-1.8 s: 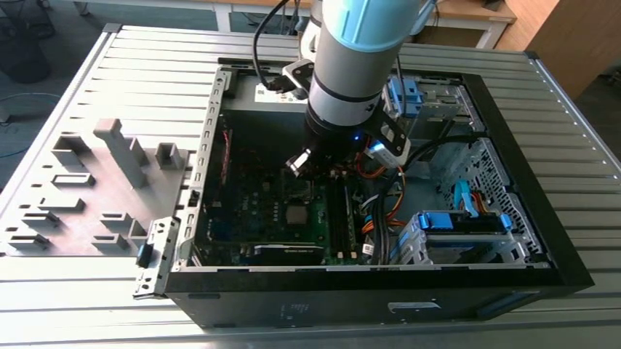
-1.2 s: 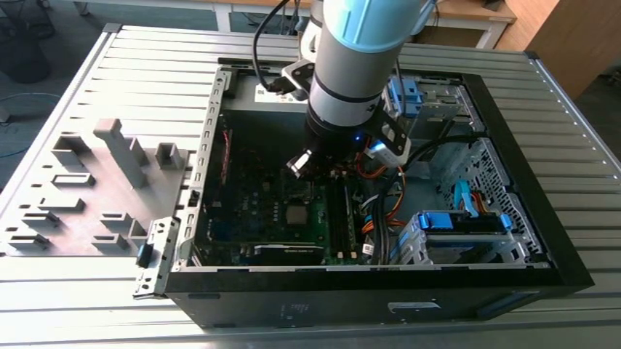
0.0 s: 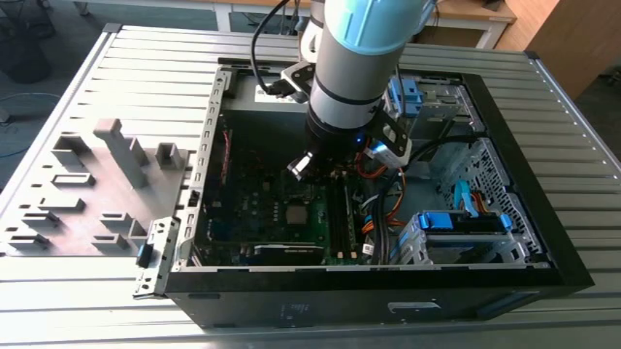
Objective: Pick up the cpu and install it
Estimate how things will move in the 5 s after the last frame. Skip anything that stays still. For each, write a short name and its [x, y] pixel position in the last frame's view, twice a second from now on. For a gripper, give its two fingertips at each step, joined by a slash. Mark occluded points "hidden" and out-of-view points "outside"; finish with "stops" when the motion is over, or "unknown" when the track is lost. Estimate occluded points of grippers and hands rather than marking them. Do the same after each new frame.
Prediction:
metal CPU socket load plate: [297, 185] [297, 186] [297, 188] [297, 190] [297, 193] [297, 196] [297, 198] [297, 211] stops
gripper: [322, 183]/[322, 183] [323, 186]/[322, 187] [323, 190]/[323, 190] [323, 194]/[323, 194] [324, 197]/[323, 198] [324, 199]/[323, 199] stops

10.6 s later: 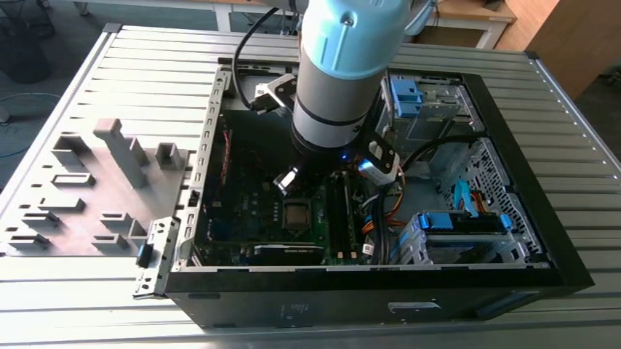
gripper: [311, 194]/[311, 194] [312, 193]/[311, 193] [311, 192]/[311, 192] [307, 192]/[306, 192] [306, 191]/[306, 191] [307, 190]/[306, 191] [307, 190]/[306, 191] [307, 190]/[306, 191] [307, 187]/[307, 188] [307, 183]/[307, 183] [309, 182]/[308, 182]

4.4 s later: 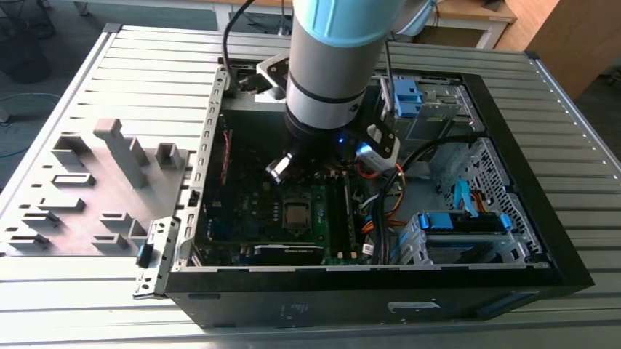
gripper: [307, 183]/[307, 183] [308, 182]/[308, 182] [312, 182]/[311, 182] [316, 181]/[316, 181] [320, 178]/[319, 179] [322, 176]/[322, 176] [324, 172]/[324, 172] [325, 169]/[325, 169] [326, 166]/[326, 167] stops

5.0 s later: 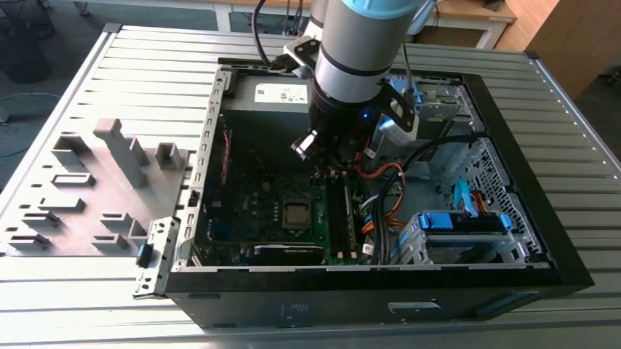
gripper: [325, 164]/[325, 164] [325, 165]/[324, 165] [324, 166]/[324, 166] [324, 167]/[324, 167] [323, 169]/[323, 169] [323, 170]/[322, 170] [321, 171]/[321, 171] [319, 172]/[319, 172] [318, 174]/[318, 174] [317, 176]/[317, 177] [317, 178]/[316, 178]

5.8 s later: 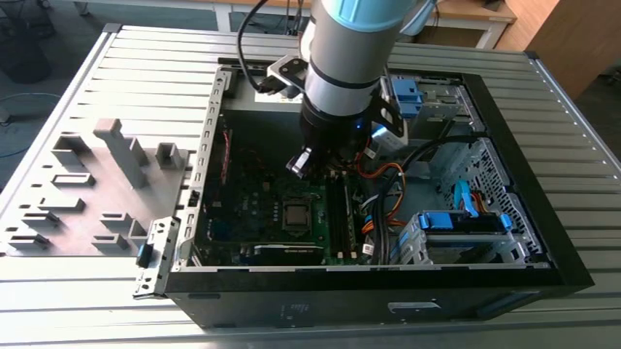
thin metal socket lever: [312, 189] [312, 190] [312, 192] [312, 193] [312, 194] [312, 195] [312, 197] [312, 198] stops
gripper: [317, 181]/[317, 181] [317, 185]/[317, 185] [317, 188]/[317, 188] [317, 190]/[317, 191] [317, 193]/[317, 193] [317, 196]/[317, 196] [317, 199]/[317, 199] [317, 202]/[317, 202] [317, 205]/[317, 206] [317, 208]/[317, 208] [317, 210]/[317, 211]

